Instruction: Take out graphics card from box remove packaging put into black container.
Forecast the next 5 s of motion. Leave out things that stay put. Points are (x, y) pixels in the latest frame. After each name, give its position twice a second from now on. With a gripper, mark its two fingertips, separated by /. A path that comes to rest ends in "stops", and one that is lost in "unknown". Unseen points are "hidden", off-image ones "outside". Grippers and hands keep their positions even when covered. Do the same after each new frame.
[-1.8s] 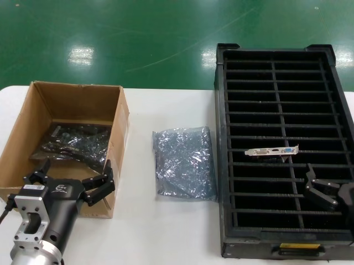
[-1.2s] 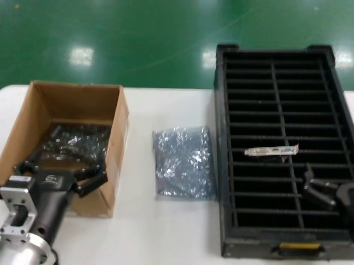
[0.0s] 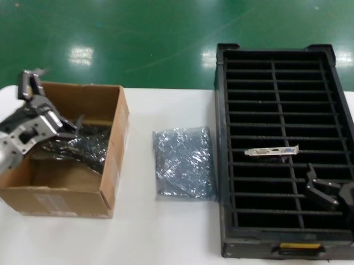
graphics card: (79, 143) (79, 143) (79, 143) (79, 143) (80, 141) (81, 140) (81, 141) (81, 142) (82, 138) stops
translucent antistatic bag: (76, 145) (76, 145) (76, 145) (76, 145) (78, 142) (79, 141) (79, 142) (80, 144) (80, 139) stops
robot's left gripper: (48, 72)/(80, 117) (87, 85)/(95, 131) (73, 104)/(70, 150) (86, 123)/(73, 166) (84, 122)/(70, 163) (81, 109)/(73, 151) (85, 127)/(71, 169) (84, 116)/(75, 156) (85, 107)/(81, 143) (86, 125)/(83, 146) (82, 137)/(80, 147)

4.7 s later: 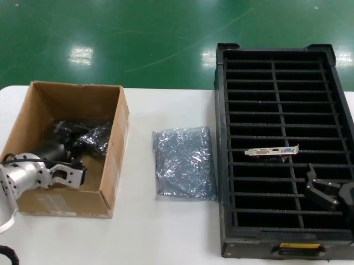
graphics card: (83, 137) (83, 137) (80, 135) (77, 126) (75, 111) (72, 85) (75, 48) (94, 37) (133, 64) (147, 70) (148, 62)
translucent antistatic bag: (81, 137) (81, 137) (79, 135) (76, 126) (74, 110) (69, 84) (72, 46) (92, 35) (133, 62) (147, 68) (148, 60)
robot's left gripper: (84, 131)/(81, 150) (80, 143)/(79, 149) (76, 136)/(75, 139) (71, 121)/(71, 123) (67, 100)/(68, 103) (55, 72)/(56, 74) (48, 22)/(50, 25) (71, 13)/(74, 16) (118, 47)/(120, 50) (131, 51)/(132, 54) (132, 41)/(134, 44)
robot's right gripper: (306, 167)/outside (306, 167)/outside (306, 167)/outside (306, 167)/outside (306, 167)/outside (306, 167)/outside (305, 167)/outside (272, 123)/(334, 103) (209, 94)/(263, 58) (181, 87)/(225, 52) (183, 88)/(211, 66)

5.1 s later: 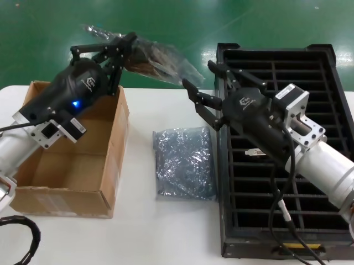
graphics card: (148, 60) (152, 58) (163, 69) (163, 72) (163, 75) (168, 80) (175, 86) (175, 88) (176, 93) (175, 100) (173, 100)
translucent antistatic bag: (148, 58) (150, 57) (160, 66) (161, 70) (162, 73) (166, 79) (173, 88) (173, 90) (175, 94) (177, 100) (176, 100)
robot's left gripper: (131, 38)/(133, 42) (134, 37)/(136, 40) (146, 50)/(148, 53) (145, 61)/(147, 64) (147, 54)/(148, 57) (156, 62)/(157, 65) (158, 70)/(159, 73) (156, 66)/(158, 69) (158, 76)/(159, 79) (155, 87)/(156, 90) (153, 84)/(155, 87)
robot's right gripper: (185, 87)/(209, 69) (190, 88)/(199, 81) (195, 88)/(198, 86) (197, 87)/(199, 85) (186, 95)/(188, 93) (186, 100)/(189, 98) (184, 105)/(192, 98) (181, 111)/(199, 96) (180, 110)/(201, 92) (183, 104)/(196, 93) (186, 102)/(192, 97)

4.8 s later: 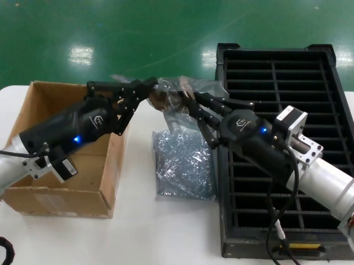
graphics card: (172, 100) (174, 99) (175, 100) (173, 104) (170, 107) (177, 106) (194, 103) (208, 106) (222, 109) (235, 103) (245, 61)
translucent antistatic bag: (176, 100) (176, 99) (176, 99) (175, 102) (172, 104) (173, 106) (176, 105) (181, 109) (187, 114) (191, 118) (191, 123)
robot's left gripper: (152, 84)/(153, 87) (156, 85)/(157, 88) (156, 85)/(158, 88) (157, 87)/(158, 90) (154, 82)/(155, 85) (158, 97)/(159, 100) (164, 110)/(165, 113) (163, 109)/(164, 112) (160, 111)/(161, 114) (162, 117)/(164, 120) (165, 132)/(167, 135)
robot's right gripper: (186, 102)/(192, 97) (187, 102)/(192, 97) (185, 103)/(196, 94) (186, 103)/(198, 93) (185, 102)/(191, 98) (187, 96)/(192, 92) (195, 95)/(201, 91) (209, 101)/(215, 97) (223, 97)/(229, 91) (239, 97)/(243, 90) (247, 51)/(251, 42)

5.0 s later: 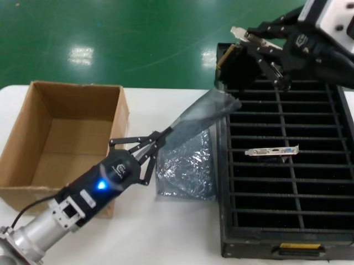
graphics card: (245, 61) (252, 100) (254, 185) (268, 178) (277, 174) (278, 176) (279, 182) (278, 188) (278, 184) (275, 187) (270, 197)
translucent antistatic bag: (191, 123) (159, 117) (173, 131) (173, 144) (181, 156) (186, 161) (188, 165) (188, 164) (185, 161) stops
robot's left gripper: (165, 132)/(167, 135) (137, 122)/(140, 124) (144, 126)/(147, 127) (146, 141)/(148, 142) (157, 152)/(159, 153) (164, 158)/(167, 158) (167, 161)/(169, 162) (166, 161)/(169, 161) (164, 159)/(166, 159) stops
robot's right gripper: (247, 51)/(251, 42) (251, 97)/(254, 88) (251, 174)/(251, 166) (266, 168)/(266, 161) (277, 163)/(277, 156) (280, 165)/(280, 158) (280, 173)/(280, 165) (279, 179)/(279, 172) (278, 174)/(278, 167) (275, 178)/(275, 171) (275, 186)/(275, 178)

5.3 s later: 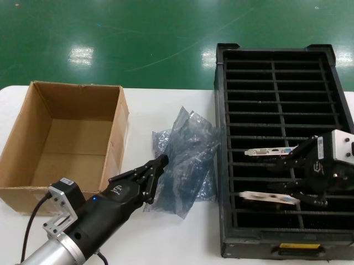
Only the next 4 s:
graphics card: (266, 203) (260, 205) stops
translucent antistatic bag: (183, 163) (181, 159) (181, 163) (181, 169) (182, 173) stops
robot's left gripper: (162, 160)/(165, 160) (159, 155)/(161, 155) (153, 144)/(156, 144) (145, 139)/(152, 139) (118, 108)/(140, 103) (60, 64)/(98, 47) (53, 89)/(102, 75) (50, 110)/(104, 101) (48, 130)/(105, 126)
robot's right gripper: (274, 188)/(273, 178) (266, 161)/(269, 135) (237, 122)/(254, 72) (228, 115)/(259, 52) (228, 110)/(269, 45) (217, 106)/(257, 41) (204, 119)/(248, 59) (208, 125)/(260, 74) (233, 131)/(291, 94)

